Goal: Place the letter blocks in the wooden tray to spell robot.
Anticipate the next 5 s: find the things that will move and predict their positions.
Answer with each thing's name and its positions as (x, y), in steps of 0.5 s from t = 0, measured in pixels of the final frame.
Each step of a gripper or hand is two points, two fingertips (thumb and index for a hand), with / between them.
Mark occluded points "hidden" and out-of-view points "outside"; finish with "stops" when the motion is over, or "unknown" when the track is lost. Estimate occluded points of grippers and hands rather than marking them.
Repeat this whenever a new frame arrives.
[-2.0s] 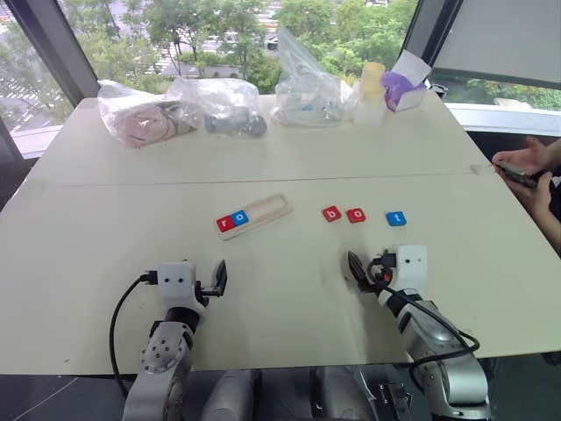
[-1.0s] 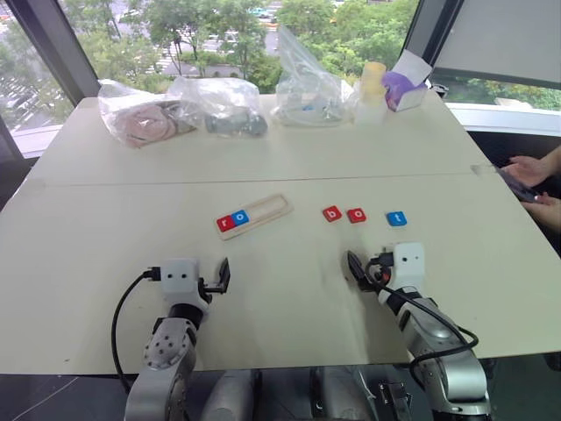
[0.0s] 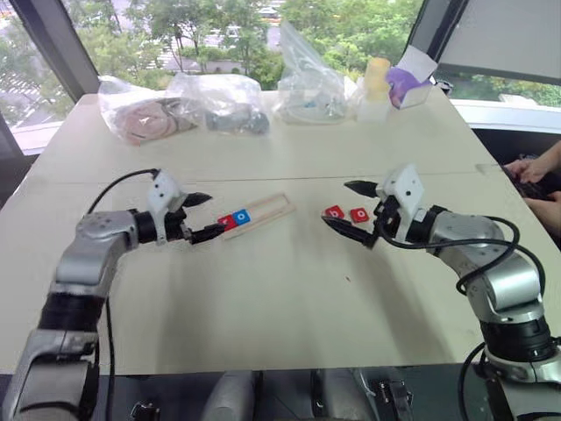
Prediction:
wooden tray: (253, 217) (253, 217) (250, 216) (246, 216) (248, 218) (275, 265) (292, 289) stops
red letter r block: (225, 224) (225, 224) (222, 224) (218, 225) (220, 224) (243, 266) (257, 287) stops
blue letter o block: (239, 218) (239, 218) (236, 218) (232, 218) (235, 218) (262, 263) (276, 286) stops
left gripper: (227, 226)/(212, 197) (241, 231)/(231, 206) (238, 235)/(227, 209) (234, 239)/(223, 211) (230, 238)/(220, 214) (250, 285)/(247, 253) (263, 309)/(261, 273) (265, 307)/(262, 271) (240, 309)/(235, 269) (224, 287)/(213, 249) (231, 276)/(217, 239)
right gripper: (321, 217)/(344, 184) (319, 222)/(343, 190) (317, 224)/(341, 192) (316, 225)/(340, 194) (313, 227)/(337, 195) (313, 226)/(337, 195) (314, 227)/(337, 196) (313, 227)/(337, 196) (308, 222)/(335, 199) (306, 213)/(325, 194) (309, 216)/(323, 197)
hand on the left: (521, 180)/(504, 168) (501, 164)/(508, 169) (495, 162)/(502, 167) (490, 160)/(497, 165) (501, 170)/(490, 162) (497, 164)/(499, 167) (495, 162)/(501, 168) (496, 163)/(502, 168) (490, 160)/(496, 166) (497, 160)/(503, 168) (494, 158)/(499, 165)
hand on the right: (550, 195)/(524, 199) (543, 191)/(521, 196) (538, 189)/(515, 194) (533, 187)/(510, 192) (532, 188)/(510, 192) (536, 187)/(514, 194) (536, 186)/(515, 195) (536, 188)/(515, 196) (531, 182)/(510, 192) stops

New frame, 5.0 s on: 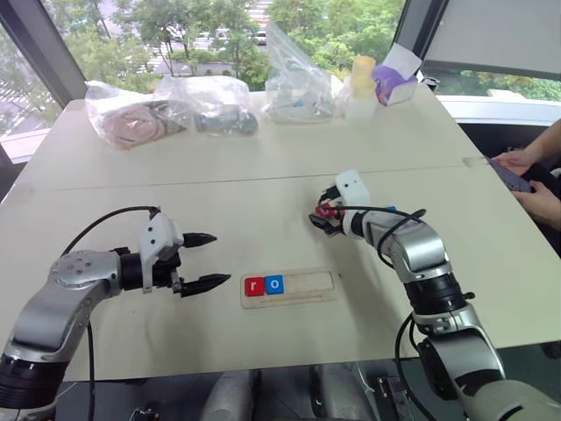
red letter b block: (325, 211) (330, 204) (353, 220) (371, 271) (377, 282) (377, 282) (372, 280) (343, 276) (305, 278) (297, 280) (295, 282)
left gripper: (231, 276)/(217, 239) (236, 274)/(221, 236) (244, 275)/(231, 237) (252, 270)/(242, 232) (255, 266)/(244, 228) (254, 264)/(241, 227) (253, 264)/(240, 227) (251, 275)/(239, 235) (248, 291)/(240, 248) stops
right gripper: (309, 216)/(323, 197) (319, 208)/(328, 194) (345, 223)/(352, 211) (362, 274)/(372, 262) (372, 290)/(388, 251) (379, 301)/(371, 260) (372, 294)/(363, 261) (342, 286)/(339, 267) (303, 288)/(302, 268) (296, 295)/(294, 267) (300, 278)/(303, 239)
hand on the left: (494, 158)/(499, 165) (496, 159)/(502, 166) (499, 161)/(502, 166) (500, 163)/(496, 161) (502, 164)/(498, 161) (499, 162)/(504, 166) (500, 162)/(494, 161) (503, 162)/(495, 162) (506, 168)/(500, 165) (496, 161)/(502, 166) (496, 159)/(501, 166)

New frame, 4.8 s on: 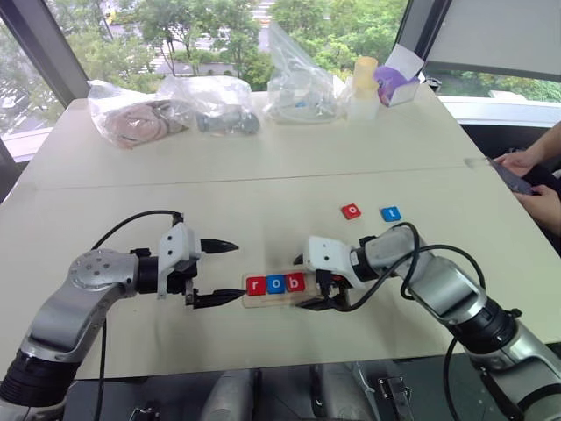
red letter o block: (352, 211) hidden hidden (351, 215) (369, 253) (376, 273) (377, 274) (369, 270) (339, 276) (319, 280) (317, 278)
left gripper: (247, 291)/(239, 247) (248, 290)/(239, 246) (251, 288)/(242, 244) (254, 285)/(245, 242) (256, 284)/(247, 242) (258, 281)/(249, 239) (259, 287)/(251, 243) (260, 293)/(252, 248) stops
right gripper: (295, 304)/(293, 263) (309, 239)/(317, 203) (325, 231)/(332, 203) (341, 222)/(346, 203) (360, 258)/(371, 241) (373, 284)/(383, 254) (376, 286)/(378, 253) (368, 280)/(367, 258) (339, 287)/(339, 266) (318, 291)/(318, 270) (315, 293)/(314, 266)
hand on the left: (495, 160)/(501, 166) (496, 159)/(501, 166) (497, 159)/(503, 166) (498, 160)/(505, 166) (501, 164)/(498, 163) (502, 166)/(496, 161) (507, 170)/(497, 161) (511, 176)/(496, 161) (506, 174)/(501, 171) (503, 175)/(507, 183) (506, 181)/(510, 189)
hand on the right: (533, 189)/(514, 193) (533, 190)/(514, 193) (529, 189)/(515, 193) (526, 188)/(517, 194) (525, 189)/(515, 193) (527, 190)/(515, 194) (531, 190)/(516, 194) (533, 189)/(516, 193) (536, 196)/(522, 201) (542, 207)/(532, 216) (545, 217)/(541, 227)

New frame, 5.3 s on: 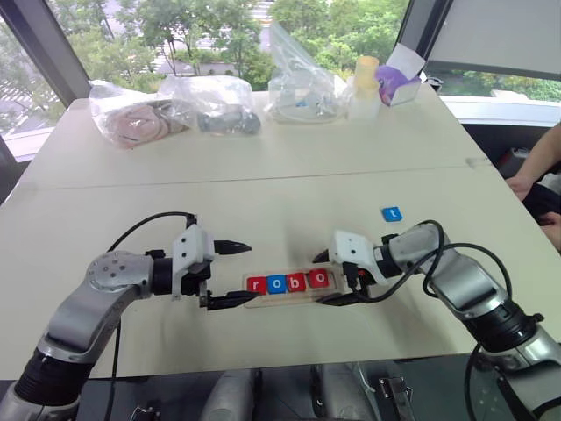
red letter o block: (318, 278) (318, 278) (317, 279) (315, 280) (312, 281) (306, 282) stops
blue letter t block: (391, 214) (391, 214) (391, 214) (391, 214) (391, 214) (391, 214) (391, 214) (391, 214) (382, 231) (376, 267) (375, 274)
left gripper: (260, 293)/(252, 249) (260, 292)/(253, 246) (261, 289)/(253, 244) (261, 287)/(253, 243) (262, 285)/(254, 242) (263, 284)/(254, 241) (264, 283)/(255, 240) (265, 282)/(256, 239) (267, 283)/(258, 240) (271, 283)/(262, 240) (272, 280)/(263, 237)
right gripper: (316, 301)/(312, 261) (327, 271)/(330, 233) (327, 274)/(331, 236) (325, 277)/(327, 238) (330, 265)/(336, 228) (345, 232)/(358, 197) (362, 214)/(386, 189) (371, 219)/(388, 196) (374, 235)/(383, 219) (367, 266)/(384, 245) (367, 269)/(389, 240)
hand on the left: (506, 181)/(510, 189) (506, 181)/(510, 189) (504, 178)/(509, 187) (503, 175)/(508, 184) (502, 174)/(508, 182) (502, 174)/(508, 182) (502, 174)/(507, 182) (501, 174)/(506, 182) (502, 175)/(507, 182) (505, 178)/(506, 180) (505, 180)/(502, 176)
hand on the right: (541, 217)/(540, 226) (536, 212)/(539, 225) (536, 211)/(537, 222) (540, 210)/(535, 219) stops

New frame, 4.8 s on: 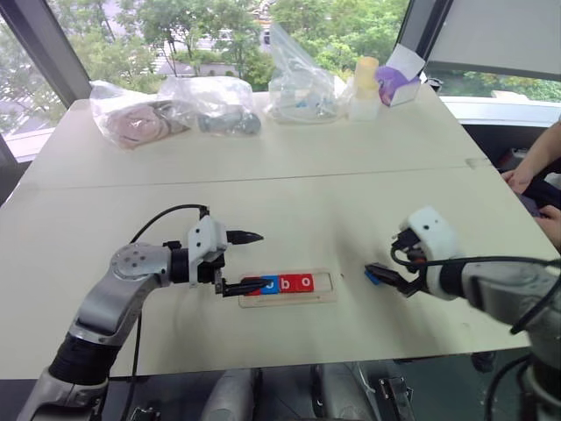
blue letter t block: (375, 275) (374, 273) (374, 272) (363, 270) (341, 274) (325, 280) (323, 282) (323, 282) (322, 282) (326, 282) (327, 282)
right gripper: (366, 267)/(394, 239) (369, 273)/(382, 241) (372, 279)/(369, 244) (362, 280)/(357, 256) (339, 284)/(337, 263) (322, 291)/(322, 270) (320, 292)/(320, 272) (319, 299)/(316, 264) (314, 290)/(312, 250) (316, 288)/(314, 246) (335, 281)/(337, 243)
hand on the left: (507, 182)/(502, 175) (502, 177)/(503, 177) (498, 171)/(503, 178) (499, 170)/(505, 179) (503, 175)/(509, 183) (504, 176)/(509, 183) (503, 176)/(509, 183) (502, 175)/(508, 182) (504, 175)/(509, 183) (508, 183)/(504, 178) (511, 187)/(504, 176)
hand on the right: (540, 210)/(534, 218) (540, 205)/(530, 213) (541, 201)/(526, 208) (540, 201)/(527, 208) (534, 207)/(533, 216) stops

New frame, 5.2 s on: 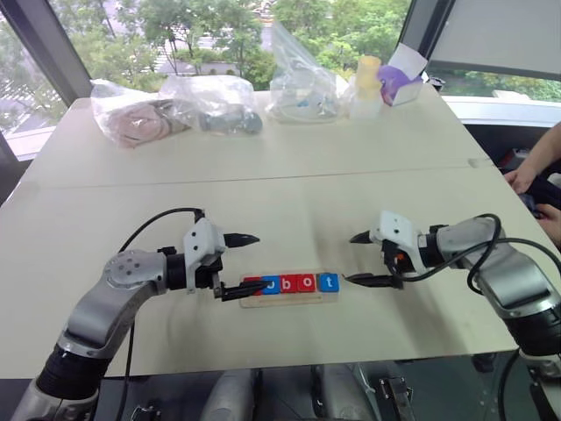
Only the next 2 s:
right gripper: (345, 278)/(349, 241) (337, 283)/(340, 245) (330, 282)/(332, 244) (330, 276)/(333, 239) (332, 273)/(337, 236)
hand on the left: (513, 189)/(505, 176) (505, 181)/(505, 179) (501, 172)/(506, 181) (498, 167)/(505, 178) (497, 167)/(505, 178)

